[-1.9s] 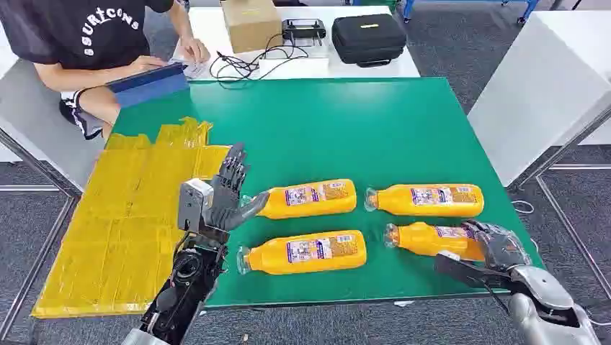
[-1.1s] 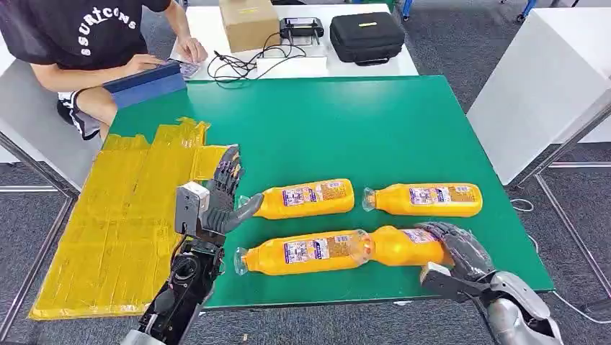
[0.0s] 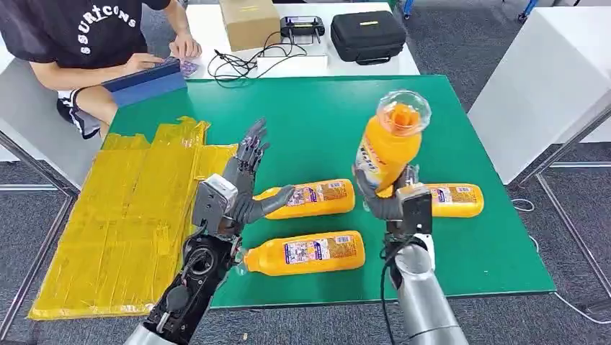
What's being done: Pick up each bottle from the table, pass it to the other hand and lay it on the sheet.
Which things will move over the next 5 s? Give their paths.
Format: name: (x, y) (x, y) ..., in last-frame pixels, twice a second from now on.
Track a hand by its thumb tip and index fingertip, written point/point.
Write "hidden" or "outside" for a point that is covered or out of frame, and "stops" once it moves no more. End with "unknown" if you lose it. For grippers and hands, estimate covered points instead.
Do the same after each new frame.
orange detergent bottle: (388, 148) (298, 157) (287, 162) (287, 163) (292, 168) (281, 167) (269, 166) (258, 165) (244, 166) (218, 156) (191, 146)
left robot hand: (293, 188)/(264, 119) (296, 182)/(266, 105) (289, 187)/(260, 103) (290, 188)/(261, 106) (294, 193)/(268, 110) (293, 191)/(265, 111) (292, 189)/(262, 112) (289, 188)/(258, 113) (276, 186)/(244, 113) (245, 178)/(215, 115) (214, 169)/(186, 116)
right robot hand: (358, 171)/(403, 164) (285, 197)/(326, 160) (273, 209)/(310, 167) (273, 212)/(310, 169) (277, 215)/(316, 172) (277, 211)/(303, 163) (277, 206)/(290, 155) (276, 202)/(277, 149) (276, 203)/(275, 153) (300, 201)/(307, 149) (324, 198)/(339, 144)
human hand on the right: (174, 51)/(183, 59) (183, 51)/(195, 58) (184, 52)/(195, 60) (182, 52)/(191, 60) (185, 51)/(200, 57) (185, 52)/(199, 57) (184, 52)/(199, 57) (183, 52)/(199, 57) (184, 52)/(199, 57) (182, 51)/(195, 57) (180, 50)/(191, 56)

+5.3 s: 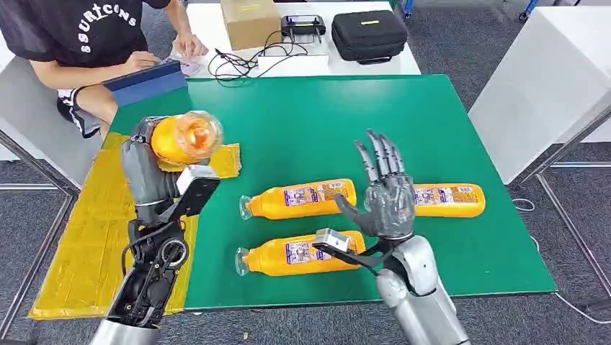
orange detergent bottle: (176, 140) (164, 148) (167, 160) (185, 161) (185, 161) (185, 161) (186, 161) (187, 162) (189, 118) (188, 51) (220, 71)
orange detergent bottle: (427, 200) (427, 200) (427, 200) (427, 200) (427, 200) (427, 200) (428, 201) (430, 202) (435, 201) (432, 176) (433, 152)
left robot hand: (196, 164)/(168, 117) (194, 159)/(174, 118) (190, 175)/(179, 128) (199, 185)/(181, 132) (201, 183)/(182, 132) (203, 181)/(182, 132) (203, 183)/(183, 132) (202, 186)/(182, 135) (206, 187)/(185, 139) (214, 190)/(187, 143) (235, 189)/(200, 140)
right robot hand: (338, 196)/(358, 142) (393, 188)/(423, 134) (395, 202)/(408, 146) (406, 207)/(411, 151) (429, 211)/(436, 165) (453, 215)/(462, 180) (440, 214)/(446, 180) (425, 212)/(429, 180) (431, 211)/(438, 187) (427, 192)/(442, 163) (413, 175)/(453, 150)
human hand on the left: (152, 64)/(160, 60) (151, 64)/(159, 60) (151, 64)/(159, 60) (153, 63)/(162, 59) (155, 61)/(166, 56) (158, 60)/(169, 53) (155, 100)/(162, 101) (159, 150)/(162, 166) (171, 98)/(171, 127) (202, 70)/(205, 88) (198, 56)/(207, 70)
human hand on the right: (179, 50)/(189, 56) (183, 53)/(197, 61) (184, 53)/(198, 61) (184, 53)/(199, 60) (184, 53)/(199, 60) (183, 53)/(199, 59) (182, 52)/(202, 60) (181, 50)/(205, 60) (189, 50)/(210, 61) (191, 52)/(208, 60) (186, 48)/(201, 55)

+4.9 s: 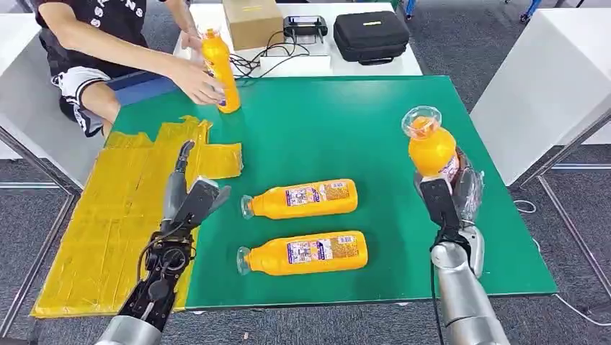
orange detergent bottle: (434, 153) (390, 149) (313, 151) (272, 155) (259, 159) (253, 159) (226, 148) (173, 148) (181, 161) (191, 168) (184, 173)
left robot hand: (229, 189)/(193, 141) (261, 187)/(230, 126) (280, 187)/(248, 124) (283, 186)/(256, 124) (280, 183)/(266, 116) (284, 177)/(270, 130) (258, 155)/(231, 120) (205, 161)/(182, 116) (216, 175)/(209, 132) (220, 182)/(206, 130) (213, 188)/(193, 132)
right robot hand: (418, 179)/(453, 149) (367, 170)/(411, 151) (307, 177)/(336, 143) (281, 186)/(295, 140) (276, 192)/(281, 145) (274, 193)/(280, 146) (267, 190)/(273, 130) (294, 187)/(293, 126) (307, 186)/(304, 127) (305, 187)/(302, 126) (303, 188)/(299, 128)
human hand on the left: (210, 71)/(224, 91) (166, 54)/(174, 53) (155, 62)/(166, 56) (155, 63)/(166, 58) (155, 64)/(165, 60) (152, 63)/(161, 58) stops
human hand on the right: (184, 46)/(201, 52) (188, 50)/(201, 57) (186, 51)/(198, 58) (186, 52)/(196, 59) (186, 52)/(197, 60) (182, 54)/(193, 62) (186, 55)/(197, 63) (186, 55)/(198, 63) (182, 55)/(193, 63) stops

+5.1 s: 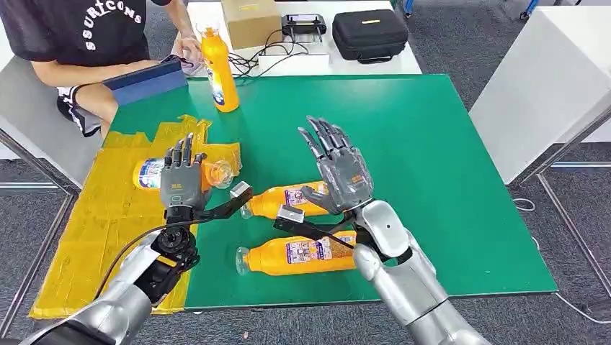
orange detergent bottle: (182, 173) (178, 175) (173, 177) (170, 177) (172, 169) (189, 144) (184, 149) (188, 149) (189, 148) (190, 148) (178, 105)
left robot hand: (211, 190)/(191, 133) (213, 189)/(187, 135) (216, 188)/(182, 136) (215, 186)/(179, 136) (203, 180)/(181, 130) (215, 174)/(182, 130) (218, 170)/(198, 124) (219, 170)/(196, 122) (223, 171)/(201, 122) (227, 171)/(207, 121) (229, 174)/(210, 123)
right robot hand: (303, 189)/(299, 129) (299, 198)/(299, 143) (294, 207)/(299, 157) (291, 215)/(300, 168) (292, 215)/(302, 169) (299, 218)/(309, 172) (319, 214)/(330, 171) (325, 205)/(329, 154) (330, 208)/(335, 164) (334, 211)/(342, 175) (337, 212)/(347, 179)
human hand on the left: (150, 65)/(160, 62) (150, 65)/(160, 62) (150, 65)/(160, 62) (150, 65)/(160, 62) (150, 65)/(160, 62) (150, 65)/(160, 62) (150, 65)/(160, 62) (152, 69)/(161, 69) (164, 88)/(163, 102) (177, 107)/(165, 136) (173, 82)/(175, 118)

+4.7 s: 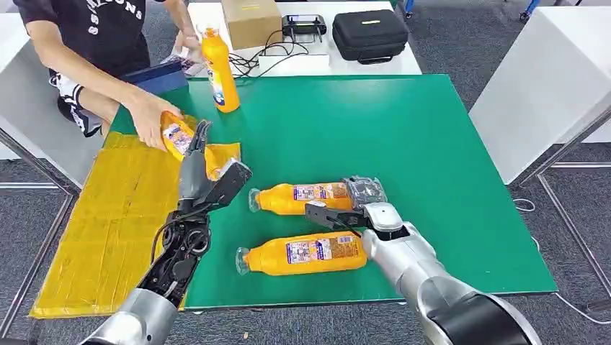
orange detergent bottle: (191, 148) (176, 88) (185, 76) stops
orange detergent bottle: (309, 198) (313, 189) (319, 151) (328, 135) (305, 136) (286, 136) (277, 135) (246, 152) (243, 157) (234, 160) (187, 145)
left robot hand: (229, 172)/(209, 121) (234, 176)/(213, 126) (255, 182)/(223, 134) (257, 175)/(229, 128) (272, 173)/(241, 123) (285, 171)/(251, 118) (281, 166)/(250, 105) (265, 160)/(239, 100) (262, 162)/(236, 107) (245, 157)/(237, 131) (211, 140)/(186, 117)
right robot hand: (336, 212)/(345, 179) (340, 207)/(350, 172) (351, 186)/(364, 144) (362, 182)/(375, 136) (347, 180)/(353, 133) (334, 179)/(335, 131) (325, 178)/(326, 127) (289, 193)/(291, 141) (286, 201)/(288, 151) (282, 203)/(281, 152) (263, 200)/(282, 138)
human hand on the left: (181, 114)/(166, 150) (171, 74)/(181, 108) (170, 76)/(186, 97) (146, 54)/(152, 57) (150, 59)/(159, 58) (154, 62)/(164, 59) stops

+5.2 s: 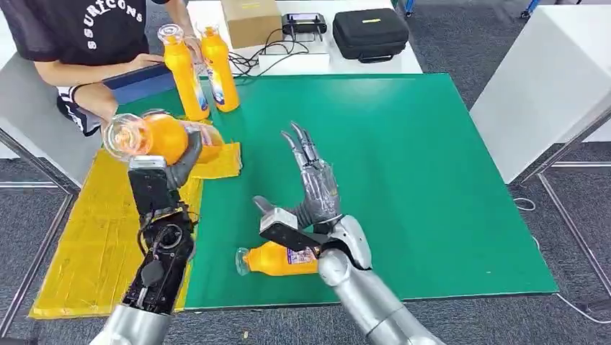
orange detergent bottle: (168, 139) (139, 119) (149, 140) (173, 173) (174, 175) (176, 177) (175, 182) (168, 180) (150, 168) (131, 145) (109, 91)
orange detergent bottle: (304, 253) (304, 253) (302, 253) (301, 253) (301, 253) (301, 253) (300, 244) (308, 227) (330, 198) (345, 168) (333, 140)
left robot hand: (198, 133)/(166, 112) (170, 136)/(144, 86) (173, 160)/(159, 107) (190, 189)/(185, 143) (194, 195)/(181, 149) (199, 201)/(177, 154) (213, 189)/(185, 147) (221, 179)/(189, 138) (220, 173)/(186, 127) (226, 170)/(193, 118) (255, 174)/(229, 112)
right robot hand: (255, 198)/(283, 132) (289, 217)/(304, 145) (293, 241)/(300, 174) (286, 264)/(288, 207) (295, 271)/(299, 219) (304, 277)/(310, 231) (306, 267)/(313, 224) (315, 251)/(325, 212) (332, 227)/(354, 190) (344, 202)/(373, 166) (332, 177)/(363, 138)
human hand on the left: (154, 63)/(164, 59) (154, 63)/(164, 59) (152, 63)/(163, 60) (151, 63)/(161, 60) (151, 62)/(162, 59) (152, 62)/(162, 58) (136, 58)/(143, 48) (123, 70)/(127, 63) (114, 104)/(115, 117) (112, 128)/(113, 153) (130, 114)/(145, 126)

